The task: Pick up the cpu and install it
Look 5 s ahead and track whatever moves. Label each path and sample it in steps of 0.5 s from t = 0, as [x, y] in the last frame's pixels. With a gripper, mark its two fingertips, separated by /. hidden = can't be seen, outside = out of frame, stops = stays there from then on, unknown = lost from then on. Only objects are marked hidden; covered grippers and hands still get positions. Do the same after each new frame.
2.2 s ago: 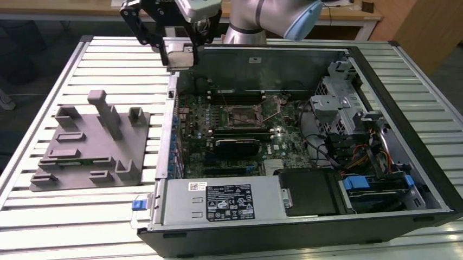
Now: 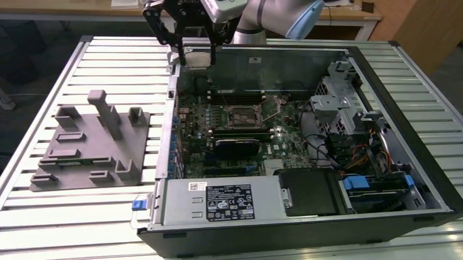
silver cpu chip: [198, 61] [201, 61] [204, 61] [207, 61] [214, 60] [222, 60] [230, 59] [236, 58] [239, 58] stops
gripper: [212, 68]/[186, 69] [215, 68]/[190, 69] [218, 68]/[193, 69] [220, 68]/[195, 69] [227, 68]/[202, 68] [236, 67]/[212, 68] [243, 66]/[219, 67] [248, 65]/[224, 66] [251, 65]/[227, 66] stops

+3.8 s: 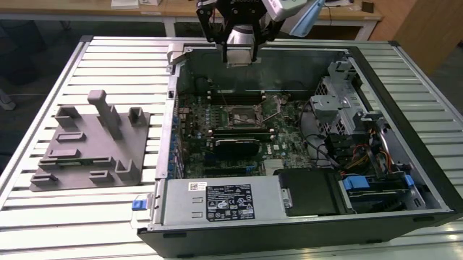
gripper: [250, 65]/[226, 66] [252, 65]/[227, 66] [252, 65]/[228, 66] [252, 66]/[228, 66] [253, 67]/[229, 66] [253, 68]/[229, 66] [254, 70]/[230, 66] [254, 71]/[230, 66] stops

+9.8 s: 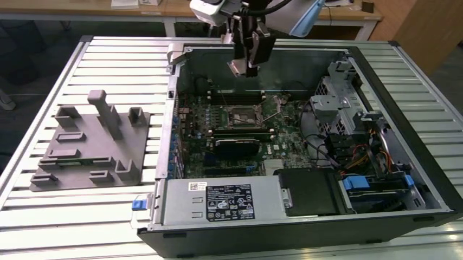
silver cpu chip: [243, 67] [243, 67] [244, 68] [244, 68] [244, 70] [243, 72] [243, 74] stops
gripper: [249, 81]/[240, 67] [249, 82]/[241, 67] [248, 82]/[241, 67] [247, 83]/[242, 67] [246, 84]/[242, 69] [245, 88]/[242, 72] [245, 90]/[242, 74] [245, 91]/[242, 75] stops

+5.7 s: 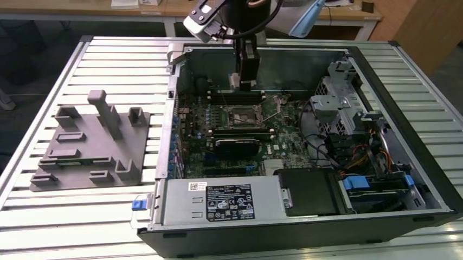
silver cpu chip: [242, 80] [243, 81] [243, 81] [243, 83] [244, 84] [244, 86] [244, 87] [244, 88] stops
gripper: [244, 95]/[241, 80] [244, 94]/[241, 79] [244, 95]/[241, 81] [244, 97]/[241, 83] [244, 99]/[241, 85] [245, 101]/[242, 86] [245, 102]/[242, 87] stops

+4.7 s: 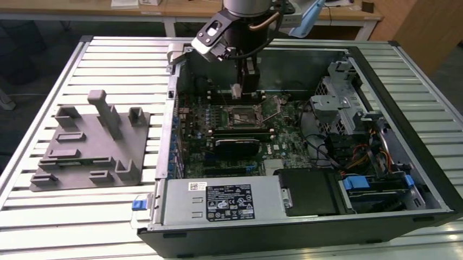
silver cpu chip: [244, 90] [245, 91] [246, 91] [246, 92] [247, 92] [248, 94] [248, 96] [248, 97] stops
gripper: [245, 104]/[242, 90] [246, 105]/[242, 90] [246, 105]/[243, 90] [247, 104]/[244, 90] [249, 105]/[245, 91] [249, 106]/[246, 92] [249, 108]/[246, 95] [249, 111]/[246, 97] stops

